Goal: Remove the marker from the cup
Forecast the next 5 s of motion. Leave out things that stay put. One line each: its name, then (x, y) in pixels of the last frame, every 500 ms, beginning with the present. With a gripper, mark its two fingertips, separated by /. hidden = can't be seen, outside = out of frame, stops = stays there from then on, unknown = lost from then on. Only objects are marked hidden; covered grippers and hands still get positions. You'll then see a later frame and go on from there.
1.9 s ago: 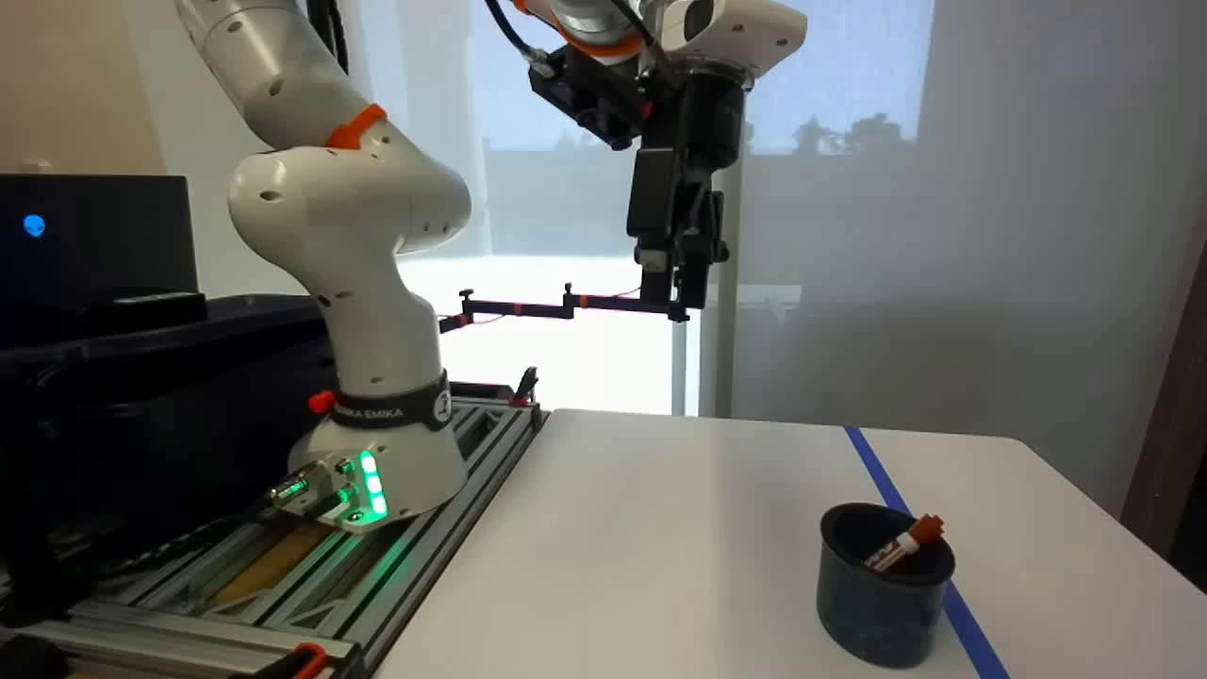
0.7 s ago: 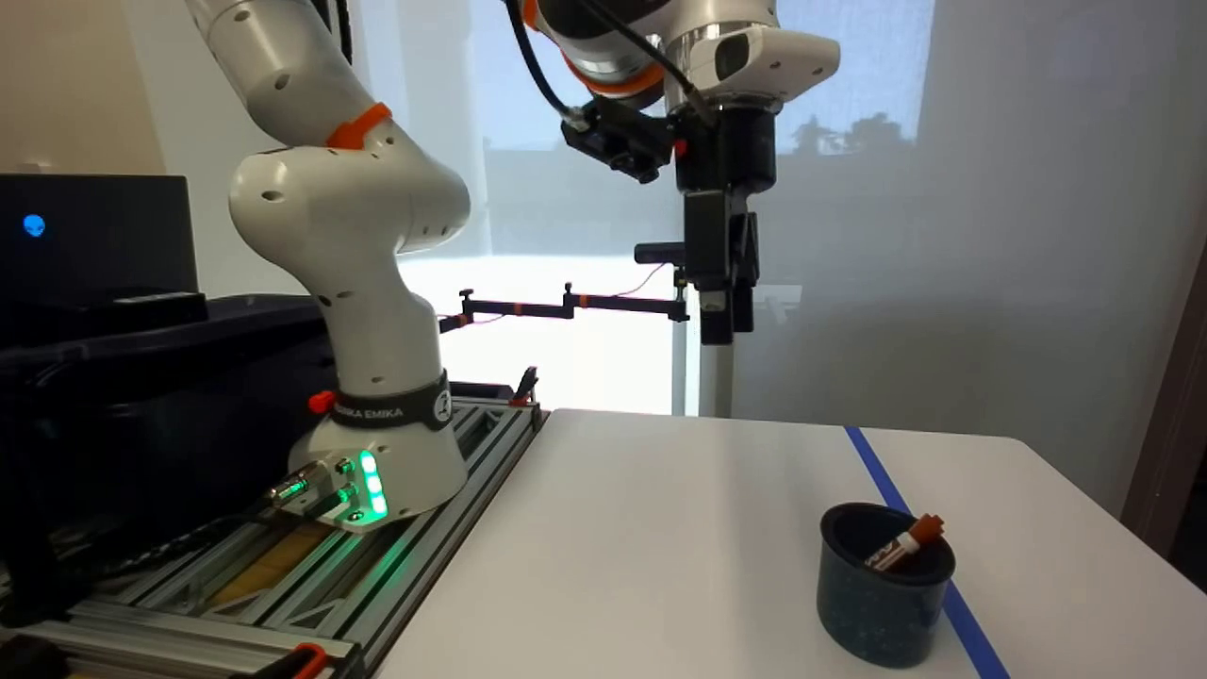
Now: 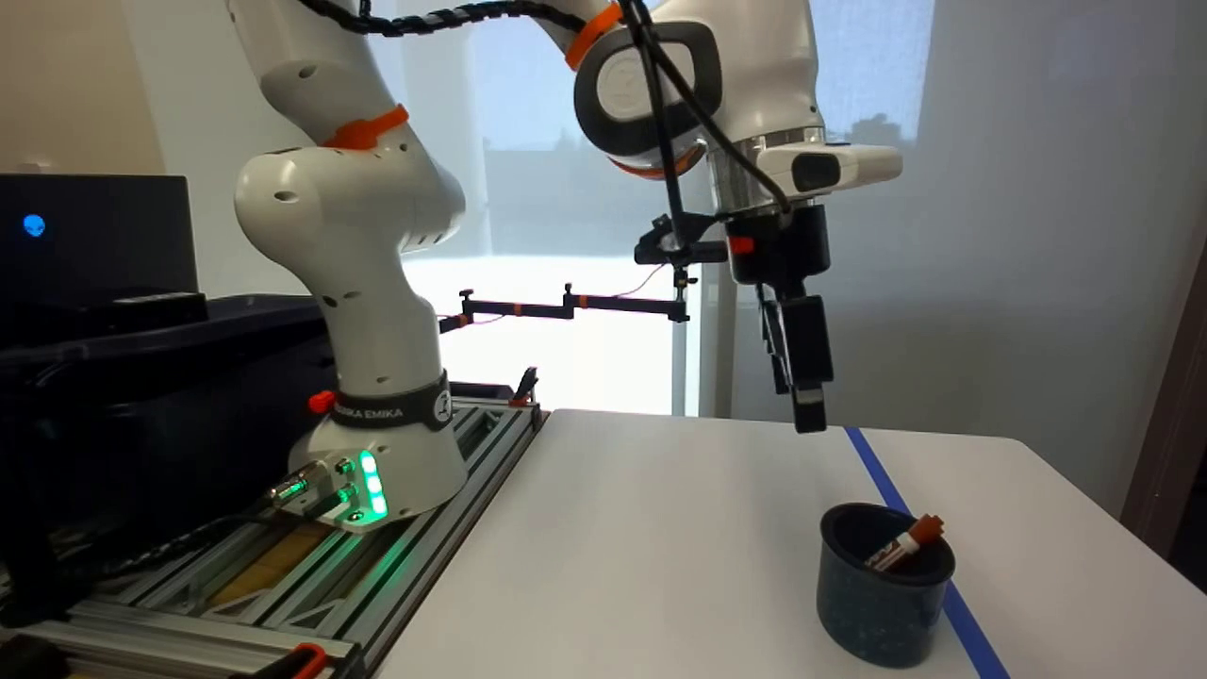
gripper: (810, 430)/(787, 395) (873, 464)/(827, 421) (895, 458)/(844, 414) (895, 462)/(845, 417) (897, 489)/(850, 439) (929, 491)/(871, 439) (939, 534)/(872, 475) (931, 557)/(881, 508) (927, 559)/(893, 524) (931, 563)/(908, 538) (917, 569)/(903, 554)

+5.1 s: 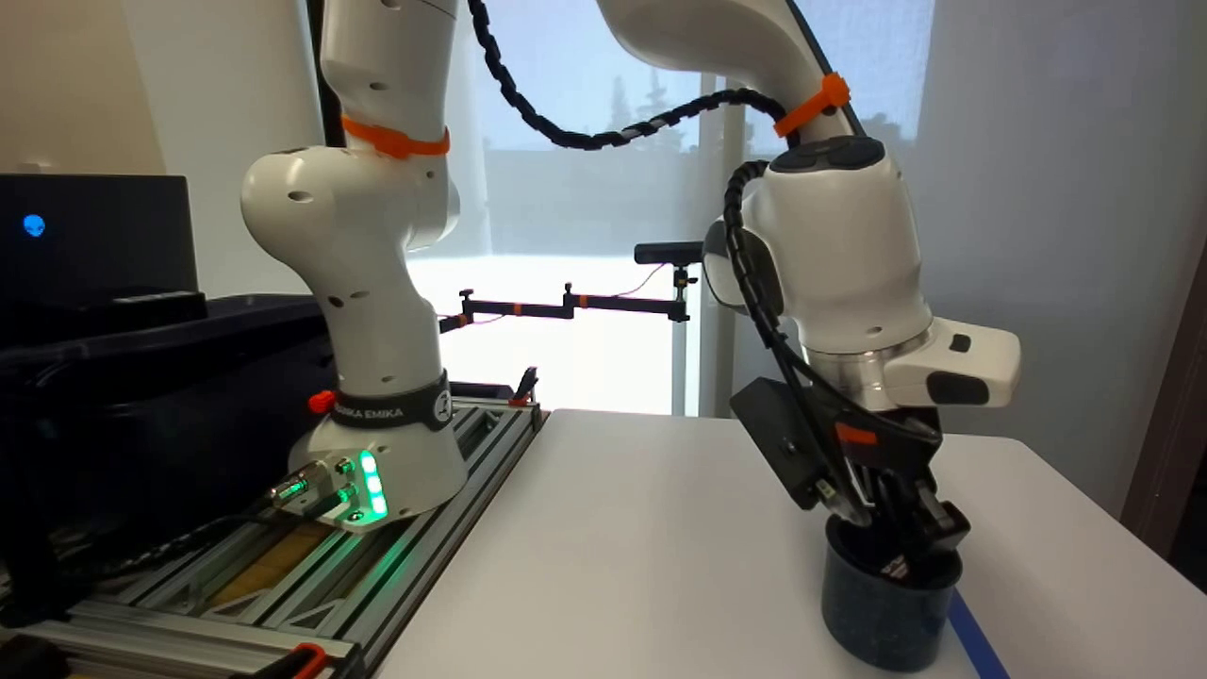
white marker with red cap: (894, 572) (896, 564) (894, 516) (891, 465) (849, 438) (802, 458) (791, 498) (780, 537) (784, 544) (785, 549) (789, 558)
dark teal cup: (890, 587) (890, 587) (890, 587) (890, 587) (890, 587) (890, 587) (890, 587) (890, 587) (897, 590) (904, 594) (913, 600)
gripper: (917, 569)/(903, 554) (922, 561)/(908, 546) (940, 530)/(924, 516) (934, 457)/(917, 447) (874, 418)/(859, 409) (817, 440)/(805, 431) (814, 487)/(801, 478) (801, 521)/(788, 511) (808, 532)/(795, 521) (810, 542)/(798, 531) (811, 553)/(781, 526)

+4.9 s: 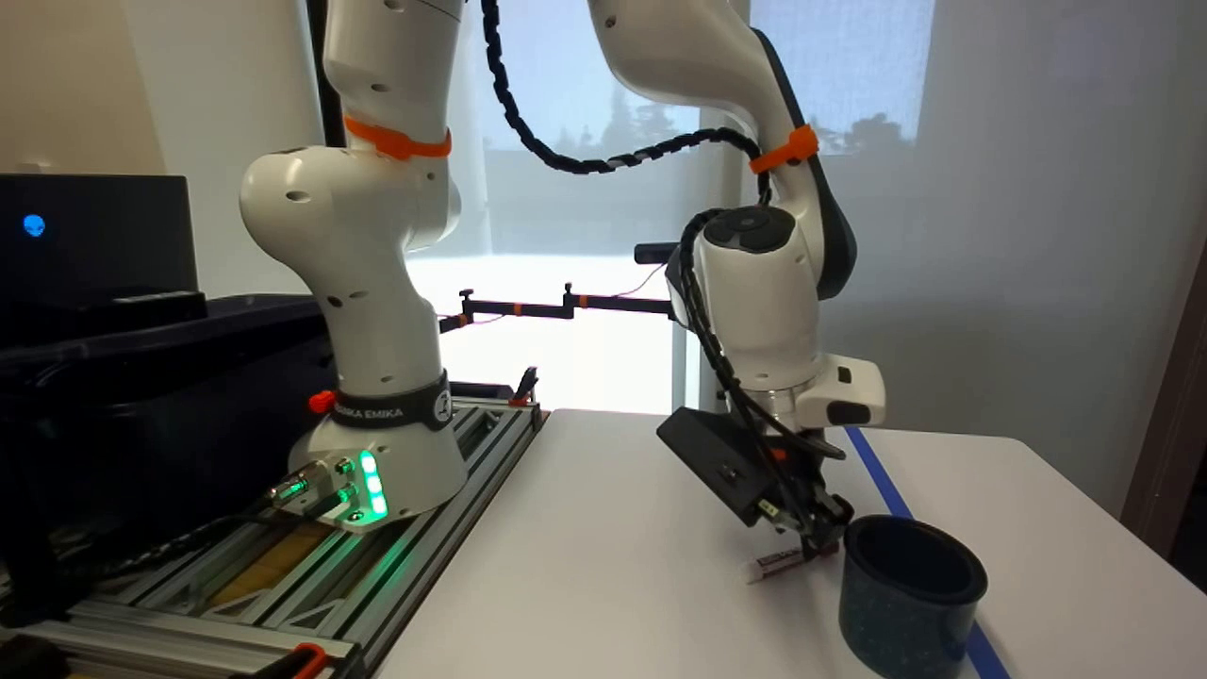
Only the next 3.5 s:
gripper: (809, 552)/(784, 528) (827, 543)/(769, 498) (828, 525)/(772, 482) (814, 551)/(780, 500) (812, 544)/(797, 491) (831, 515)/(819, 467) (843, 477)/(825, 435) (847, 470)/(828, 429)

